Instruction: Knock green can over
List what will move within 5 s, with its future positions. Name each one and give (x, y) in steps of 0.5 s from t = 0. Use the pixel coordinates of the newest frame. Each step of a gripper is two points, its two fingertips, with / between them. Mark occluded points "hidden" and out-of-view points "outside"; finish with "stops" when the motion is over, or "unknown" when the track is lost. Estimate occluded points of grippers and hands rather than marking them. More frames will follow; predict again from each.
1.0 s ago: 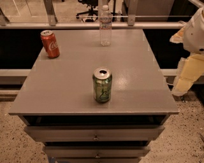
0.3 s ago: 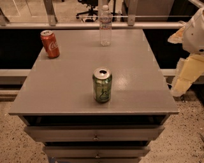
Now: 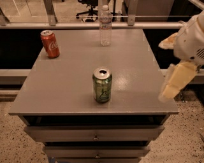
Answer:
green soda can: (102, 85) (102, 85) (102, 85) (103, 83) (104, 77) (106, 73) (109, 75) (104, 74) (106, 74) (108, 75) (108, 74)
robot gripper with yellow fingers: (163, 99)/(160, 46) (125, 110)/(130, 60) (100, 107)/(112, 62) (88, 97)/(105, 59) (91, 82)/(109, 50) (90, 67)/(111, 40) (85, 52)/(108, 26) (90, 51)/(112, 27) (105, 50)/(127, 26) (115, 60)/(134, 33) (111, 73)/(127, 43)

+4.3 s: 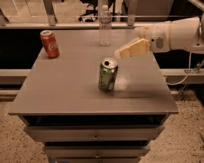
green soda can: (108, 75) (108, 75) (107, 74) (106, 74) (104, 75) (105, 69) (106, 58) (103, 64) (100, 71) (102, 76) (100, 74)
robot gripper with yellow fingers: (117, 55)/(136, 30) (112, 69)/(129, 40) (108, 82)/(123, 50) (102, 88)/(115, 58) (94, 77)/(105, 60) (94, 71)/(104, 55) (95, 60)/(103, 43) (92, 69)/(99, 52) (91, 79)/(97, 61) (92, 84)/(97, 66) (93, 92)/(99, 56)

